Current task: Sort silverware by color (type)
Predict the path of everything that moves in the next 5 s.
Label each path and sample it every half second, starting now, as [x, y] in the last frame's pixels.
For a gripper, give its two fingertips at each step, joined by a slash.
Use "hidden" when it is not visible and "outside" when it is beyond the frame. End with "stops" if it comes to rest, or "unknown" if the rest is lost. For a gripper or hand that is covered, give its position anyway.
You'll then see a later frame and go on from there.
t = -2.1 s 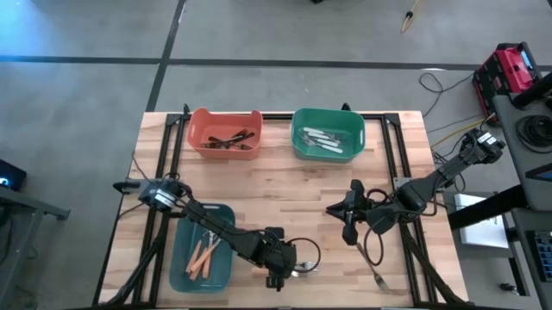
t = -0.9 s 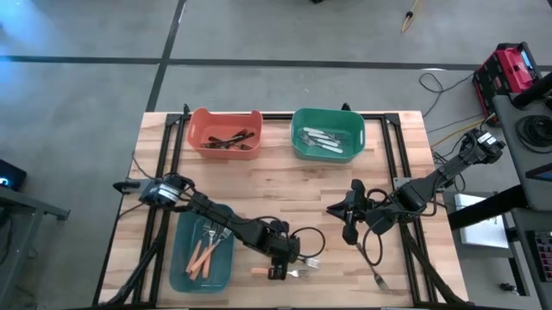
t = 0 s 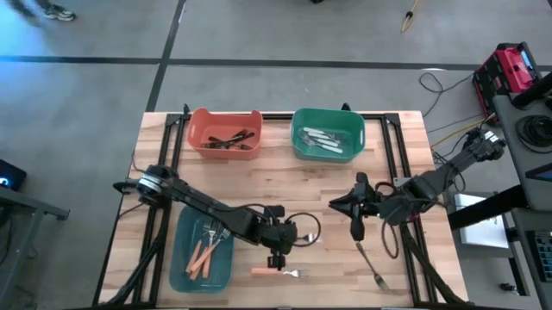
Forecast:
orange-handled fork: [291, 239] [279, 223] [241, 236] [206, 249] [208, 247] [209, 248] stops
robot's left gripper: [289, 238]/[289, 240] [280, 222]/[280, 224] [238, 238]/[239, 239] [194, 247]/[196, 248] [197, 243]/[199, 243] [201, 246]/[204, 246] [204, 246]/[206, 247] [204, 246]/[206, 247] stops
robot's right gripper: [329, 205]/[329, 204] [339, 180]/[339, 178] [338, 179]/[338, 177] [333, 176]/[334, 174] stops

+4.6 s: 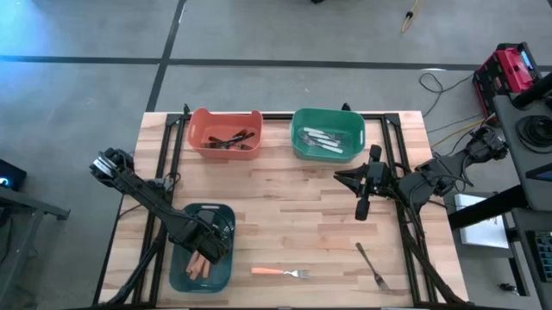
robot's left gripper: [205, 242]/[209, 243] [205, 243]/[209, 243] [203, 248]/[211, 251] [225, 219]/[231, 225] [246, 211]/[250, 217] [264, 213]/[265, 218] [268, 215]/[269, 220] [271, 204]/[274, 206] [260, 203]/[264, 203] [252, 202]/[256, 202] [254, 201]/[258, 201]
robot's right gripper: [333, 176]/[334, 174] [333, 176]/[334, 174] [333, 180]/[333, 178] [325, 202]/[325, 201] [324, 266]/[325, 265] [362, 245]/[363, 244] [367, 258]/[368, 257] [374, 252]/[374, 251] [367, 243]/[368, 242] [360, 237]/[360, 235] [368, 244]/[369, 243]

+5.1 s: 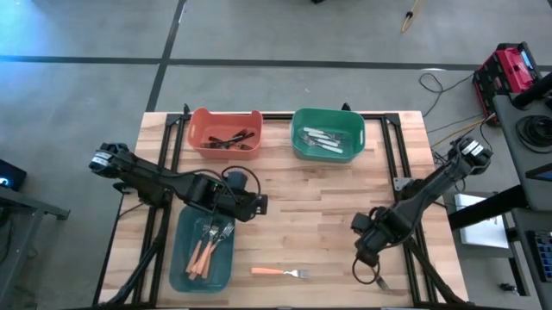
dark metal fork: [373, 268] [373, 268] [373, 268] [373, 268] [372, 268] [368, 264] [358, 254] [344, 240] [322, 221] [307, 217] [289, 219]
robot's left gripper: [256, 201]/[260, 202] [271, 204]/[275, 206] [271, 208]/[274, 211] [271, 207]/[274, 211] [271, 206]/[274, 209] [271, 206]/[274, 209] [281, 207]/[283, 211] [292, 228]/[291, 233] [288, 216]/[287, 221] [290, 206]/[288, 220] [293, 205]/[291, 220]
robot's right gripper: [369, 243]/[370, 242] [371, 243]/[372, 242] [369, 261]/[376, 253] [369, 264]/[375, 254] [369, 265]/[375, 256] [370, 260]/[372, 258] [364, 255]/[364, 255] [334, 233]/[334, 233] [318, 213]/[318, 213] [312, 212]/[312, 212] [287, 219]/[287, 219]

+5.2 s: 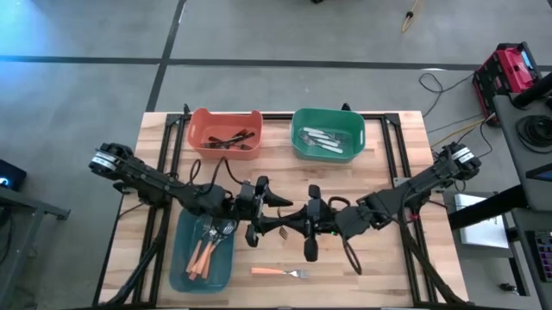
dark metal fork: [281, 220] [282, 218] [278, 230] [285, 240] [294, 241] [297, 241] [297, 241] [297, 241] [296, 235] [295, 226] [279, 180]
robot's left gripper: [293, 206]/[291, 221] [293, 212]/[292, 213] [293, 206]/[293, 206] [289, 210]/[289, 210] [276, 223]/[276, 223] [267, 222]/[267, 222] [254, 205]/[254, 205] [240, 186]/[240, 186] [243, 187]/[243, 187] [245, 193]/[245, 193] [244, 173]/[244, 173]
robot's right gripper: [280, 220]/[280, 220] [280, 215]/[280, 215] [281, 212]/[281, 211] [290, 212]/[290, 211] [318, 207]/[318, 206] [319, 228]/[319, 228] [303, 233]/[304, 233] [295, 238]/[303, 233] [293, 235]/[298, 231] [294, 225]/[294, 225] [281, 179]/[281, 179]

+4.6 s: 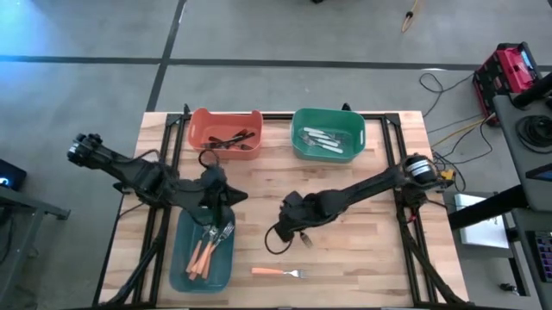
dark metal fork: [295, 225] [276, 169] [256, 113] [249, 120] [247, 127] [242, 130] [231, 136] [222, 140] stops
robot's left gripper: [247, 196]/[247, 196] [243, 160]/[243, 160] [231, 102]/[231, 102] [216, 88]/[216, 88] [220, 89]/[220, 89] [218, 87]/[218, 87] [218, 91]/[218, 91] [228, 108]/[228, 108] [229, 108]/[229, 108] [243, 126]/[243, 126] [268, 164]/[268, 164]
robot's right gripper: [291, 221]/[292, 221] [276, 163]/[276, 163] [255, 111]/[255, 111] [245, 117]/[245, 116] [245, 123]/[245, 122] [244, 124]/[245, 121] [252, 122]/[254, 116] [319, 120]/[319, 120] [329, 120]/[329, 120] [330, 137]/[330, 137] [325, 173]/[325, 173]

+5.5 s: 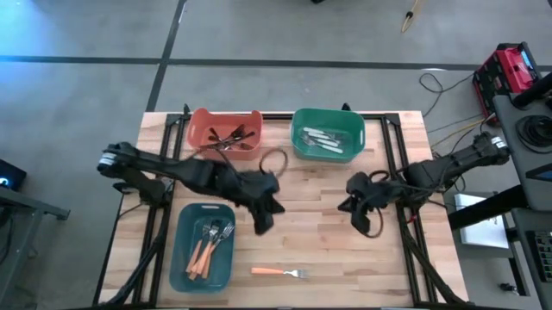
orange-handled fork: [280, 272] [280, 272] [280, 272] [280, 272] [280, 272] [280, 270] [280, 267] [280, 265] hidden hidden [298, 230]
robot's left gripper: [284, 211]/[284, 211] [280, 252]/[280, 252] [283, 270]/[283, 270] [285, 266]/[283, 278] [284, 270]/[282, 284] [284, 269]/[283, 282] [286, 271]/[286, 272] [288, 266]/[288, 266] [293, 247]/[293, 248] [295, 246]/[295, 246] [301, 235]/[301, 235]
robot's right gripper: [338, 209]/[338, 209] [344, 229]/[344, 229] [343, 235]/[343, 235] [339, 237]/[339, 237] [338, 238]/[338, 238] [337, 237]/[337, 237] [337, 235]/[337, 235] [338, 230]/[338, 230] [340, 220]/[340, 220] stops

